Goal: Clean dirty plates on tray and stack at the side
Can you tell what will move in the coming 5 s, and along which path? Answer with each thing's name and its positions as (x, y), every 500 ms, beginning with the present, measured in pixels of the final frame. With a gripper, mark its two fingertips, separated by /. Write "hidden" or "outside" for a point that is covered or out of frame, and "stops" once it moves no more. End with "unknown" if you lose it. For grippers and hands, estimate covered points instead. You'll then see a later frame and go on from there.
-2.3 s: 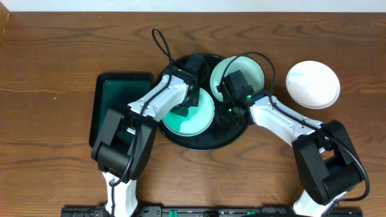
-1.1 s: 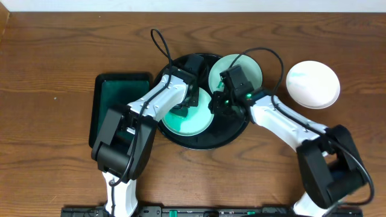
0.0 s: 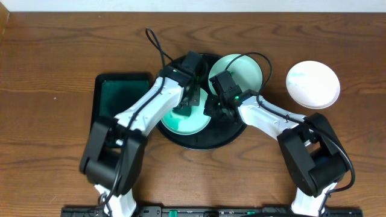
green sponge: (183, 108) (179, 106) (174, 105) (175, 106) (187, 115) (176, 107) (181, 100) (177, 91) (176, 94) (187, 99) (187, 103)
robot's left gripper: (184, 98)/(186, 98) (168, 88)/(169, 88) (175, 94)/(177, 94) (177, 98)/(178, 98) (189, 108)/(190, 108) (173, 96)/(174, 96) (182, 87)/(183, 87) (172, 78)/(174, 78) (175, 83)/(177, 84) (198, 95)/(199, 95) (187, 95)/(189, 95)

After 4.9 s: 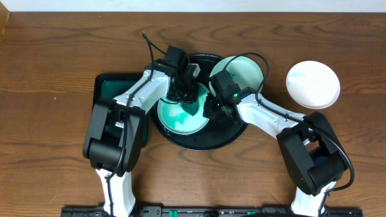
mint green plate: (184, 109) (183, 108) (183, 109) (183, 109) (183, 109) (183, 110) (184, 111) (193, 105) (199, 91) (203, 86) (205, 82)
green sponge: (192, 105) (169, 98) (173, 99) (186, 103) (177, 110) (156, 108) (135, 106) (125, 110) stops
robot's left gripper: (193, 97)/(195, 98) (170, 87)/(171, 87) (177, 90)/(178, 90) (197, 98)/(198, 98) (175, 101)/(176, 101) (164, 95)/(166, 95) (124, 96)/(126, 95) (120, 98)/(122, 98) stops
robot's right gripper: (209, 114)/(209, 114) (209, 114)/(209, 114) (209, 114)/(209, 114) (209, 114)/(209, 114) (209, 114)/(209, 114) (209, 114)/(209, 114) (209, 113)/(209, 113) (214, 92)/(214, 92) (216, 74)/(216, 74) (210, 73)/(210, 73) (214, 72)/(214, 72)

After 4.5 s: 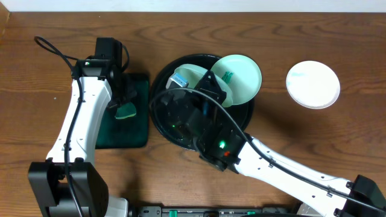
mint green plate: (203, 86) (205, 82) (208, 78) (212, 75) (223, 72) (214, 77) (269, 62) (318, 71) (313, 84) stops
robot's right gripper: (210, 73)/(210, 73) (214, 72)/(214, 72) (216, 68)/(216, 68) (214, 69)/(214, 69) (231, 68)/(231, 68) (222, 76)/(222, 76) (311, 68)/(311, 68) (351, 91)/(351, 91) (333, 96)/(337, 100) (319, 72)/(332, 80) (273, 70)/(290, 70)

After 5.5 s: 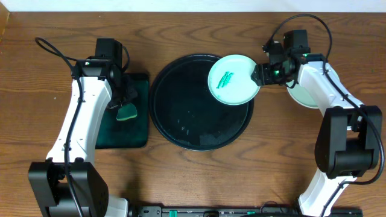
mint green plate: (235, 80) (230, 83) (216, 92) (197, 106) (198, 109) (199, 108) (199, 107) (199, 107) (199, 107) stops
green sponge: (127, 111) (127, 111) (127, 111) (129, 113) (131, 120) (131, 115) (162, 111) (182, 110) (196, 111) (203, 112) (183, 110)
robot's left gripper: (122, 100)/(123, 99) (122, 100)/(123, 99) (122, 100)/(123, 99) (127, 104)/(128, 103) (129, 112)/(130, 112) (122, 102)/(124, 102) (156, 99)/(157, 98) (185, 104)/(187, 104) (203, 104)/(204, 104) (203, 107)/(204, 106) (178, 105)/(179, 105)
robot's right gripper: (252, 77)/(267, 75) (256, 83)/(257, 83) (242, 85)/(242, 85) (219, 95)/(219, 95) (220, 98)/(220, 98) (221, 95)/(221, 95) (221, 99)/(221, 99) stops

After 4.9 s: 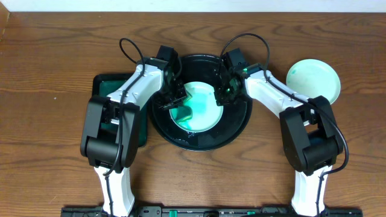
green sponge: (183, 110) (184, 110) (190, 107) (195, 107) (195, 107) (180, 109) (199, 114) (181, 110) (162, 106) (150, 107) (138, 109)
robot's left gripper: (178, 105)/(179, 105) (185, 101)/(187, 101) (195, 97)/(196, 98) (204, 99)/(205, 100) (198, 97)/(199, 98) (179, 102)/(180, 102) (205, 106)/(206, 106) (197, 97)/(198, 96) (164, 91)/(165, 91) (133, 99)/(134, 99) (125, 101)/(127, 100)
robot's right gripper: (220, 100)/(220, 100) (219, 101)/(219, 101) (220, 101)/(220, 101) (220, 101)/(220, 101) (220, 101)/(220, 101) (219, 101)/(219, 101) (219, 101)/(219, 101) (220, 101)/(220, 101) (220, 101)/(220, 101) (229, 80)/(229, 80) (216, 99)/(231, 99)

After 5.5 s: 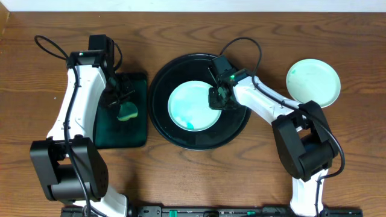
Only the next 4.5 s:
mint green plate: (195, 106) (194, 106) (194, 106) (194, 104) (207, 86) (214, 78) (210, 75) (206, 71) (220, 71) (279, 57)
robot's left gripper: (122, 100)/(124, 100) (122, 107)/(125, 106) (113, 114)/(133, 106) stops
robot's right gripper: (217, 104)/(218, 104) (218, 103)/(218, 103) (218, 102)/(218, 102) (217, 88)/(217, 88) (218, 75)/(218, 75) (216, 68)/(216, 68) (211, 64)/(211, 64) (207, 60)/(207, 60) (222, 59)/(222, 59) (288, 39)/(288, 39)

